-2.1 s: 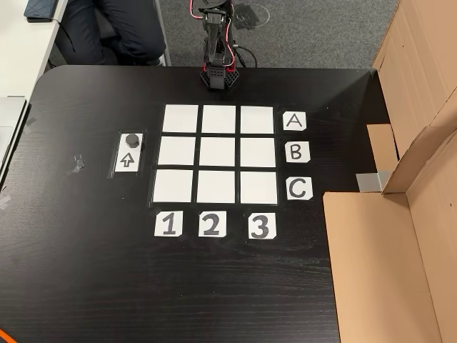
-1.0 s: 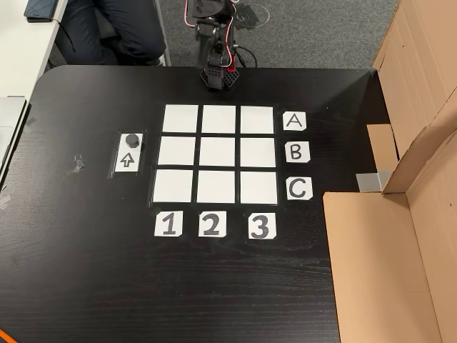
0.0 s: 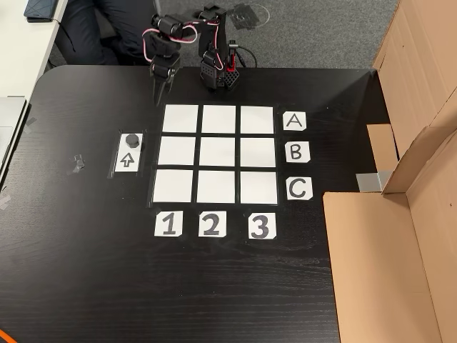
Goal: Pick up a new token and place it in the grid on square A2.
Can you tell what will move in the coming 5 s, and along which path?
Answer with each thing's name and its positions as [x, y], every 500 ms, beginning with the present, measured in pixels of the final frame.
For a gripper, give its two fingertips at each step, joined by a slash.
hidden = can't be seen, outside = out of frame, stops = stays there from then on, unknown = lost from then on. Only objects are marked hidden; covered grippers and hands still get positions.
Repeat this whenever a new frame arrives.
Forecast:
black robot gripper: [157, 106]/[169, 94] [148, 124]/[159, 108] [142, 136]/[151, 120] [137, 142]/[145, 126] [133, 146]/[141, 131] [131, 150]/[138, 135] [128, 152]/[137, 137] [127, 152]/[136, 137] [128, 150]/[136, 138] [130, 148]/[136, 137] [131, 146]/[137, 136]

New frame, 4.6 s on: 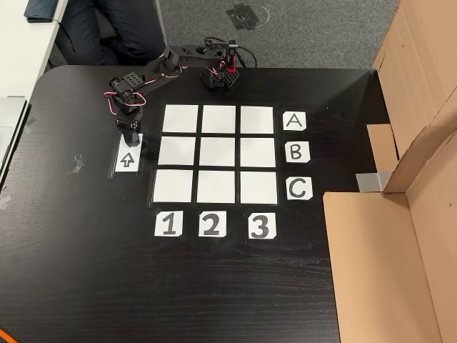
dark grey cylindrical token: [134, 139] [135, 138] [139, 137] [159, 136] [186, 125] [204, 121] [218, 117] [221, 115] stops
black robot gripper: [130, 147]/[136, 137] [132, 146]/[137, 136] [137, 144]/[142, 134] [157, 143]/[161, 132] [186, 131]/[186, 121] [207, 126]/[201, 117] [222, 122]/[213, 114] [226, 119]/[216, 112] stops

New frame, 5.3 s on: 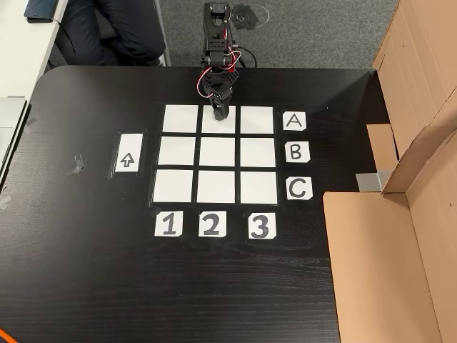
black robot gripper: [226, 117]/[214, 110] [226, 118]/[214, 111] [227, 119]/[214, 111] [228, 121]/[214, 111] [229, 121]/[214, 111] [230, 117]/[214, 106] [230, 107]/[214, 99] [231, 96]/[214, 91] [241, 69]/[223, 67] [239, 42]/[224, 42] [241, 36]/[225, 37]

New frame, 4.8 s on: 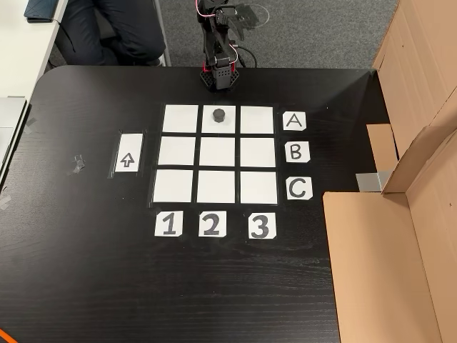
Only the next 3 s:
black robot gripper: [243, 41]/[227, 41] [238, 28]/[223, 30] [236, 24]/[222, 27] [235, 21]/[221, 24] stops

